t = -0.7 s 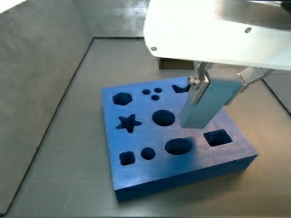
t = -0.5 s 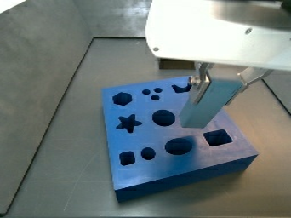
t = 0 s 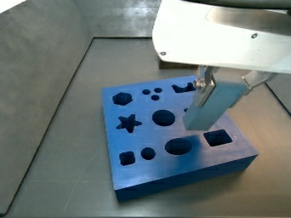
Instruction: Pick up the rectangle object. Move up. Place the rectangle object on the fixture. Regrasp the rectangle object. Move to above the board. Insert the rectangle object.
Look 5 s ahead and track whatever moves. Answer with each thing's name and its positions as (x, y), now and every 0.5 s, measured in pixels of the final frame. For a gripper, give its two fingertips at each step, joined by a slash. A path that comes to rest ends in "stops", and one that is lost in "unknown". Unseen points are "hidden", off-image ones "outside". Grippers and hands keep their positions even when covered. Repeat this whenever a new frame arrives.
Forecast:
light blue rectangular block: (211, 102) (213, 102) (214, 102) (217, 104) (219, 109) (226, 109) (234, 105) (238, 105) (239, 112) (237, 117) (232, 118)
gripper: (225, 104)/(201, 103) (225, 107)/(201, 106) (226, 105)/(203, 104) (228, 108)/(204, 107) (230, 114)/(207, 113) (240, 110)/(218, 110) (246, 106)/(224, 106) (253, 101)/(230, 101) (253, 112)/(231, 113) (247, 122)/(224, 124) (243, 118)/(221, 120)

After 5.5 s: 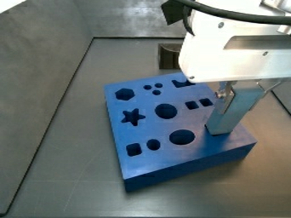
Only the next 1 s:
light blue rectangular block: (232, 108) (229, 113) (225, 119)
gripper: (244, 109)/(223, 111) (239, 113)/(220, 117) (233, 118)/(216, 123)

